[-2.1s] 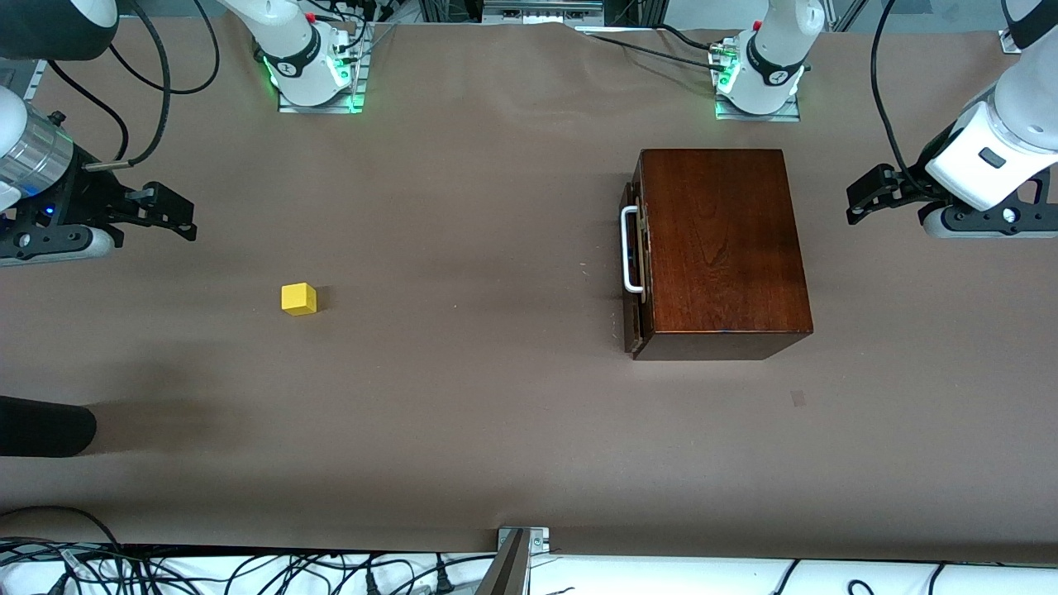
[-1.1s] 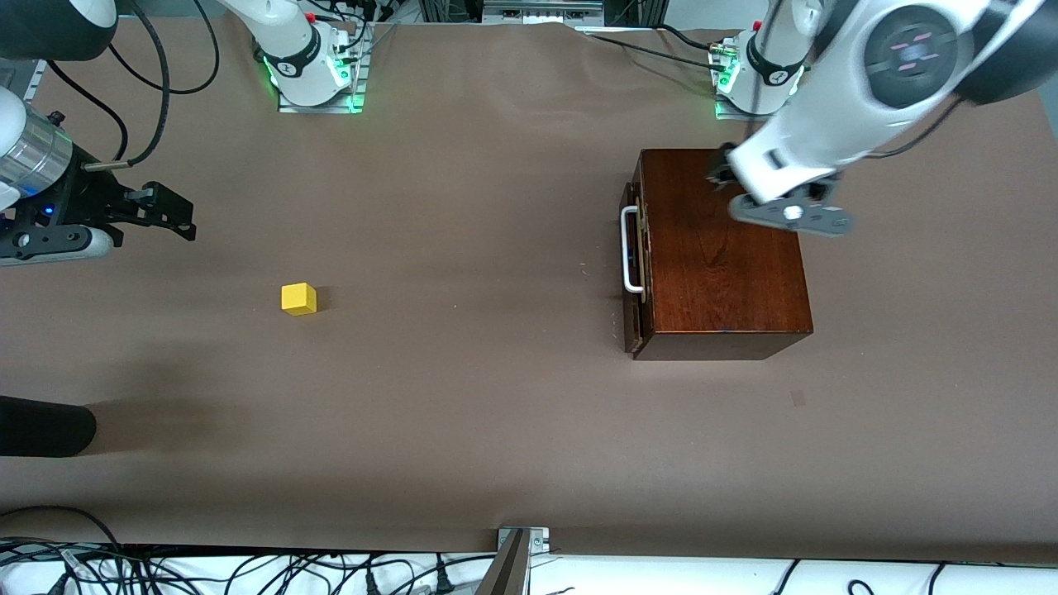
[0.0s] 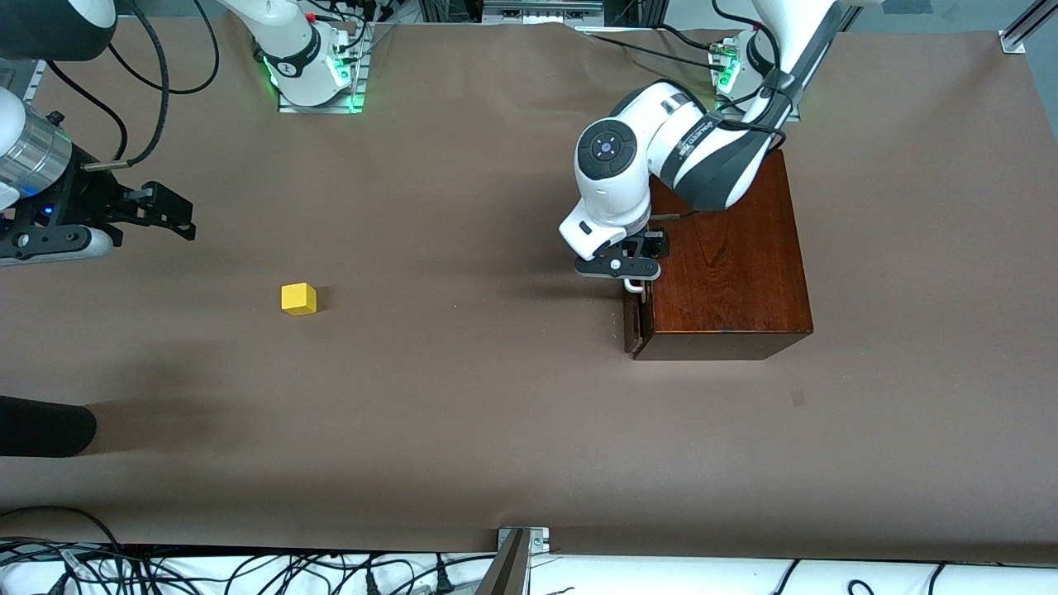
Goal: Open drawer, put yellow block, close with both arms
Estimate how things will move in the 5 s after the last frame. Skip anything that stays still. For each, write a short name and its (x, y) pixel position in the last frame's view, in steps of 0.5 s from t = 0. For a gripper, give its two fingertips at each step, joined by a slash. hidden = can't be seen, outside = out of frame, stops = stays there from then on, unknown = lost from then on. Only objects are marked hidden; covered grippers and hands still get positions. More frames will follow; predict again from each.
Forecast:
wooden drawer with white handle: (704, 253) (704, 253) (704, 253) (704, 253) (704, 253) (687, 253) (665, 253) (642, 253) stops
robot's left gripper: (598, 250)/(647, 253) (595, 250)/(643, 253) (591, 238)/(639, 240) (589, 239)/(636, 238) (584, 245)/(629, 241) (570, 247)/(615, 244) (535, 255)/(579, 252) (512, 250)/(557, 248) (506, 237)/(554, 236) (601, 232)/(660, 232) (750, 227)/(817, 232)
robot's right gripper: (123, 240)/(190, 234) (123, 240)/(190, 234) (124, 240)/(190, 234) (122, 241)/(189, 236) (120, 251)/(187, 246) (120, 253)/(186, 248) (120, 249)/(187, 244) (127, 233)/(193, 228) (129, 237)/(194, 230) (162, 277)/(221, 264) (211, 311)/(263, 298)

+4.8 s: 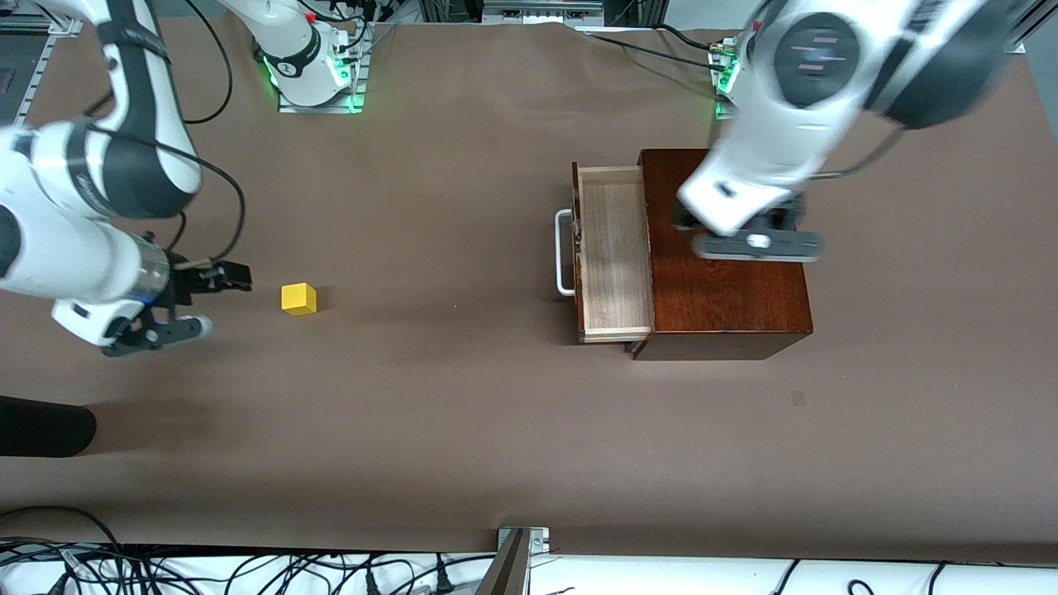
yellow block: (299, 299) (299, 299) (299, 299) (298, 299) (296, 299) (292, 303) (334, 297) (440, 255) (550, 183) (601, 171) (606, 189)
robot's left gripper: (696, 226)/(761, 228) (823, 225)/(890, 230) (871, 218)/(936, 219) stops
robot's right gripper: (192, 299)/(247, 286) (237, 319)/(285, 308) (254, 313)/(299, 304) (264, 308)/(306, 301) (275, 302)/(308, 297) (280, 304)/(304, 300) (295, 312)/(321, 303) (424, 267)/(447, 247) (541, 197)/(556, 171) (607, 173)/(611, 150) (610, 199)/(608, 176)

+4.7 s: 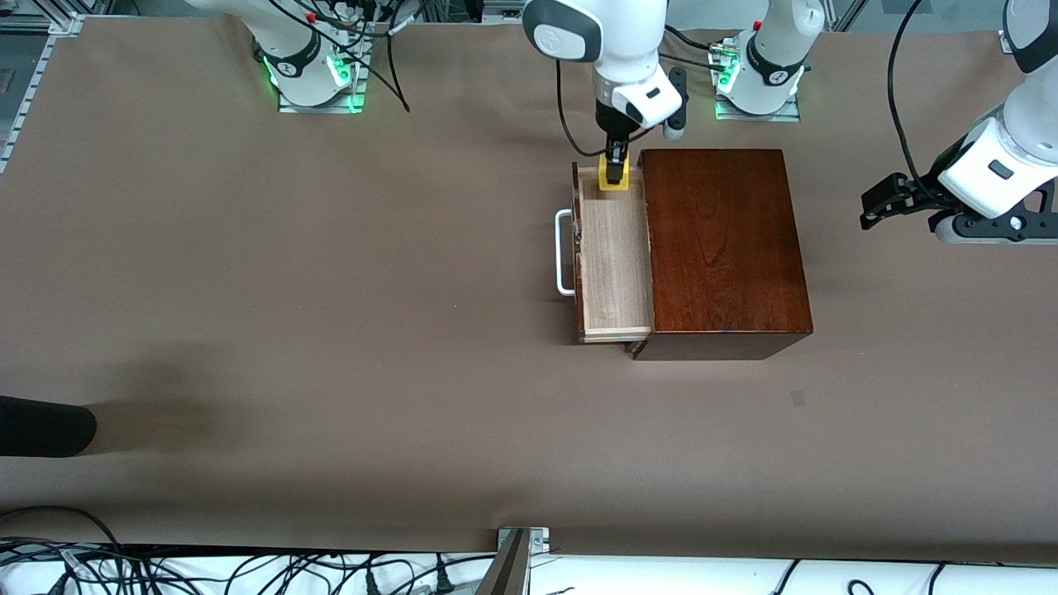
yellow block: (613, 174) (602, 198) (597, 207) stops
robot's left gripper: (868, 219)/(933, 220) (868, 219)/(933, 220) (868, 219)/(933, 220) (868, 219)/(933, 220) (868, 219)/(932, 220) (866, 215)/(931, 219) (851, 183)/(908, 211) (738, 135)/(766, 186) (612, 163)/(618, 217) (543, 203)/(535, 249) (545, 207)/(535, 251)
robot's right gripper: (614, 183)/(616, 160) (604, 209)/(601, 186) (599, 216)/(596, 194) (599, 224)/(596, 201) (597, 230)/(593, 192) (585, 233)/(587, 191) (452, 298)/(482, 248) (273, 304)/(332, 261) (207, 235)/(270, 208) (145, 245)/(209, 227) (135, 241)/(201, 223)

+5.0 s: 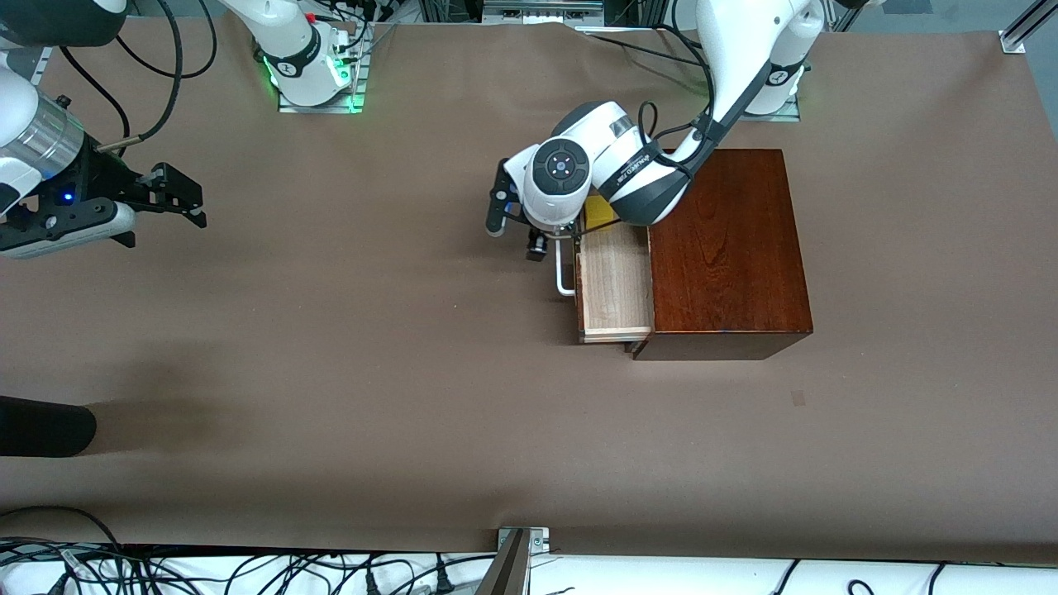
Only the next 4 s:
wooden drawer with white handle: (640, 253) (673, 253) (696, 253) stops
robot's left gripper: (541, 207)/(532, 250) (591, 204)/(583, 249) (619, 205)/(613, 251) (617, 204)/(616, 252) (666, 194)/(691, 248) (851, 204)/(910, 247) (889, 217)/(961, 218) (874, 228)/(940, 221) (877, 233)/(944, 230)

